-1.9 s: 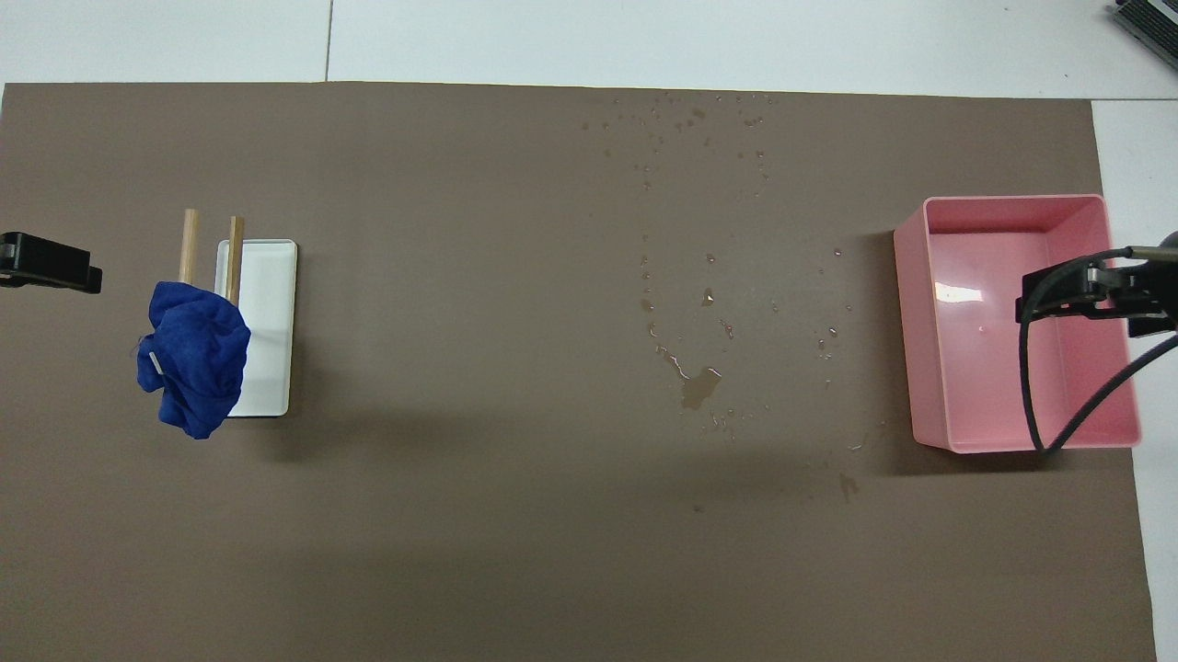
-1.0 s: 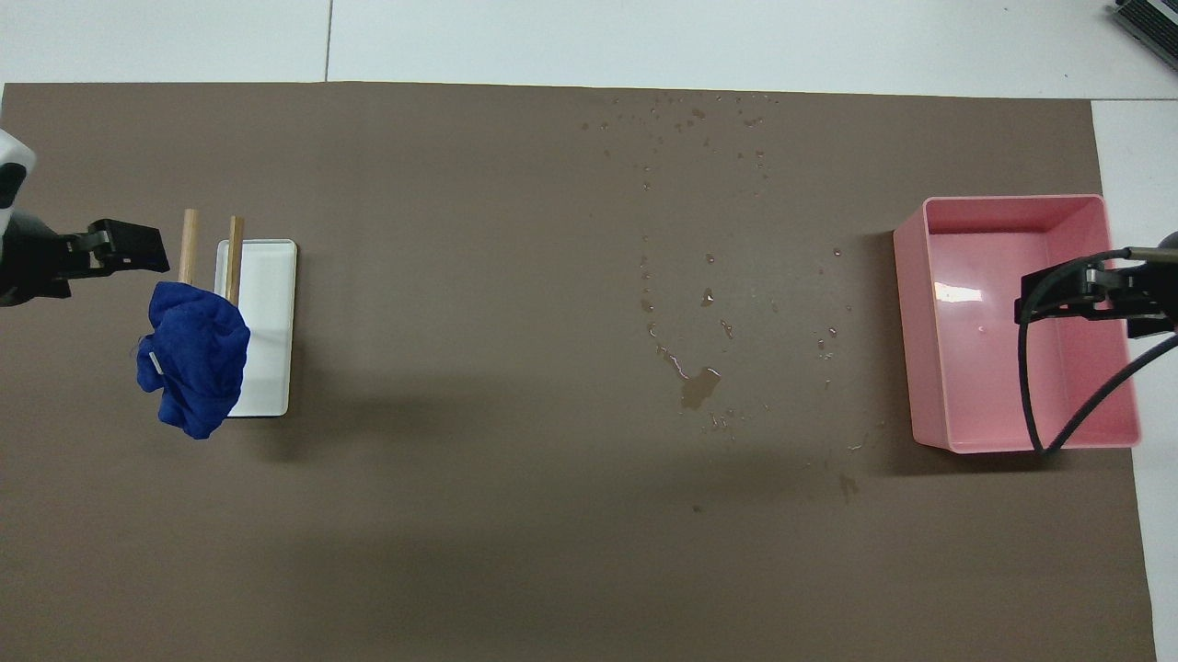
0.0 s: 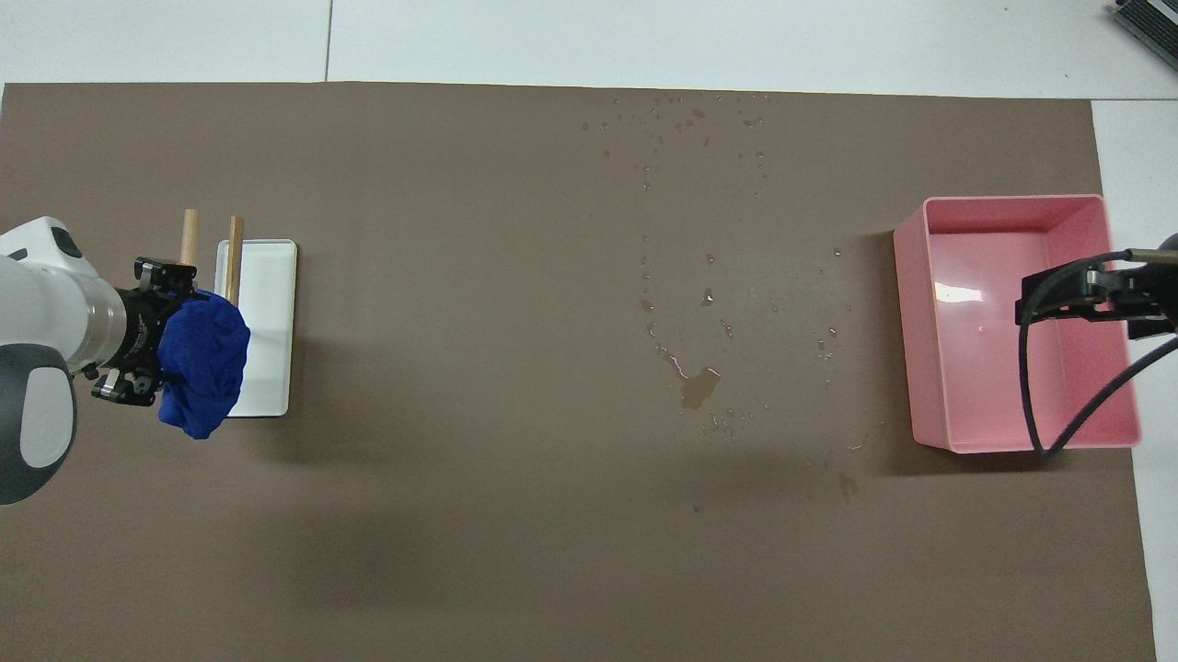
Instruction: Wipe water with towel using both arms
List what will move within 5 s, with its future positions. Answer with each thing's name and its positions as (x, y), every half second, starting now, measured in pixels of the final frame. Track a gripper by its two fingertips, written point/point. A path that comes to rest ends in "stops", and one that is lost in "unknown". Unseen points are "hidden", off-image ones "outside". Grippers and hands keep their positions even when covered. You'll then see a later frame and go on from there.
blue towel: (199, 360) (204, 360) (213, 363) (297, 371) (483, 408) (621, 417) (718, 401) (762, 387) (758, 384) (761, 389) (751, 325)
robot's left gripper: (198, 296)/(174, 370) (201, 311)/(186, 362) (201, 330)/(194, 347) (254, 337)/(248, 353) (462, 381)/(461, 400) (645, 402)/(650, 422) (750, 396)/(759, 417) (765, 372)/(775, 393) (759, 364)/(769, 385) (725, 338)/(758, 422) (590, 311)/(604, 416)
robot's right gripper: (1128, 326)/(1023, 313) (1127, 327)/(1022, 314) (1123, 327)/(1017, 315) (1113, 329)/(1008, 312) (983, 357)/(904, 295) (868, 386)/(816, 290) (806, 414)/(768, 313) (774, 421)/(737, 321) (747, 404)/(735, 374) (744, 389)/(738, 377) (749, 323)/(744, 311)

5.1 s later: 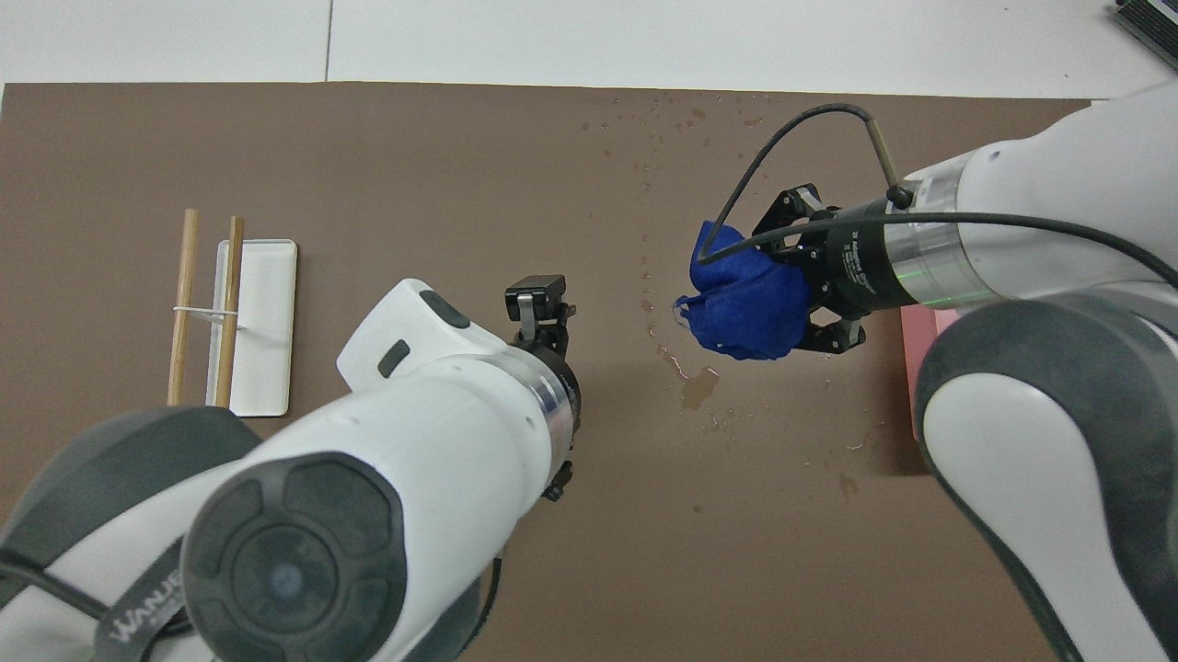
blue towel: (747, 300) (730, 189) (720, 179) (689, 190) (651, 215) (663, 255) (681, 316) (694, 373) (705, 408) (741, 397) (824, 379)
robot's left gripper: (561, 310)/(566, 415) (423, 340)/(371, 428) (284, 350)/(188, 400) (124, 331)/(23, 350) (173, 316)/(72, 314) (176, 316)/(79, 310) (158, 314)/(56, 307) (180, 310)/(83, 305) (174, 307)/(78, 304) (163, 307)/(67, 305) (164, 307)/(67, 305)
robot's right gripper: (750, 291)/(746, 279) (737, 182)/(734, 172) (718, 163)/(714, 157) (657, 183)/(653, 177) (634, 215)/(630, 209) (657, 265)/(653, 259) (682, 341)/(677, 335) (690, 392)/(685, 386) (706, 428)/(700, 423) (750, 415)/(743, 411) (819, 366)/(811, 362)

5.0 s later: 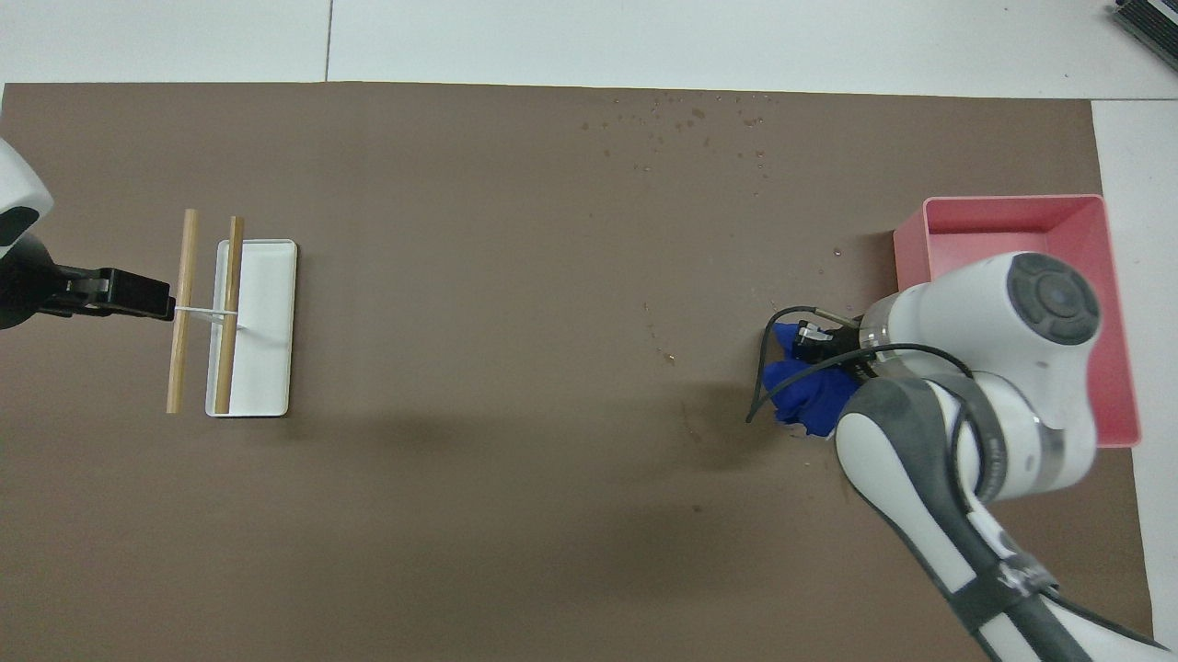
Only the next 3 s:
blue towel: (815, 381) (995, 345) (1066, 351) (1025, 353) (992, 368) stops
robot's right gripper: (813, 369)/(805, 365) (1001, 306)/(992, 302) (1067, 336)/(1058, 332) (1020, 343)/(1008, 338) (1068, 337)/(1005, 315) (1074, 311)/(989, 299) (1157, 288)/(1052, 269)

